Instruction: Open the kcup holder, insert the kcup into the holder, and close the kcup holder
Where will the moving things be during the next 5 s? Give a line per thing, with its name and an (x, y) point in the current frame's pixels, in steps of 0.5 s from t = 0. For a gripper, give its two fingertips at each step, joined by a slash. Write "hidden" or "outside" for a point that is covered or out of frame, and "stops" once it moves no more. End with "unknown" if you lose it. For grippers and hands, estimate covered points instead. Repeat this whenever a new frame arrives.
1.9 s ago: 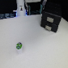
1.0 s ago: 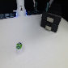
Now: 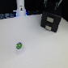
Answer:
black K-cup holder drawer with beige handle: (52, 15) (52, 15) (52, 15) (52, 15) (52, 15) (52, 15) (52, 15) (52, 16) (51, 17) (51, 18) (50, 20)
robot gripper with teal finger pads: (46, 7)/(55, 10) (47, 12)/(56, 15) (47, 17)/(56, 20) (47, 21)/(54, 23) (47, 21)/(54, 24) (47, 21)/(53, 23) (47, 21)/(53, 23) (47, 22)/(53, 24) (46, 24)/(52, 27) (45, 26)/(52, 28) (44, 28)/(52, 31)

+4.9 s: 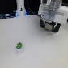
black K-cup holder drawer with beige handle: (51, 20) (50, 21) (50, 23) (49, 25) stops
robot gripper with teal finger pads: (45, 28)/(52, 30) (44, 30)/(52, 33) (43, 32)/(51, 35) (42, 33)/(51, 38) (39, 33)/(50, 40) (35, 34)/(44, 43) (30, 34)/(36, 47) (27, 36)/(31, 48) (24, 37)/(26, 50) (22, 41)/(22, 51) (19, 44)/(18, 52)

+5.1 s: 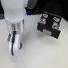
white K-cup with green lid: (19, 48) (21, 45) (26, 34) (34, 20) (42, 9) (47, 6) (50, 8) (52, 10) (52, 15) (52, 18) (52, 18)
robot gripper with teal finger pads: (18, 45)/(18, 52) (21, 42)/(20, 49) (25, 30)/(26, 38) (32, 17)/(35, 23) (39, 8)/(44, 11) (44, 5)/(50, 8) (47, 7)/(53, 10) (49, 10)/(55, 12) (49, 15)/(55, 17) (49, 18)/(55, 20) (49, 18)/(55, 20)

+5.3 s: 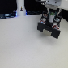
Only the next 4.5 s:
white K-cup with green lid: (52, 17) (50, 19) (50, 22) (49, 22) (49, 22) (49, 22) hidden hidden hidden hidden
black K-cup holder drawer with beige handle: (49, 25) (49, 25) (49, 25) (49, 25) (49, 25) (49, 25) (49, 25) (50, 23) (50, 21) (51, 18)
robot gripper with teal finger pads: (49, 17)/(55, 18) (47, 19)/(53, 21) (47, 22)/(53, 23) (47, 19)/(58, 22) (48, 21)/(61, 24) (47, 28)/(61, 32) (44, 34)/(56, 36) (43, 34)/(54, 35) (44, 32)/(53, 31) (47, 27)/(54, 27)

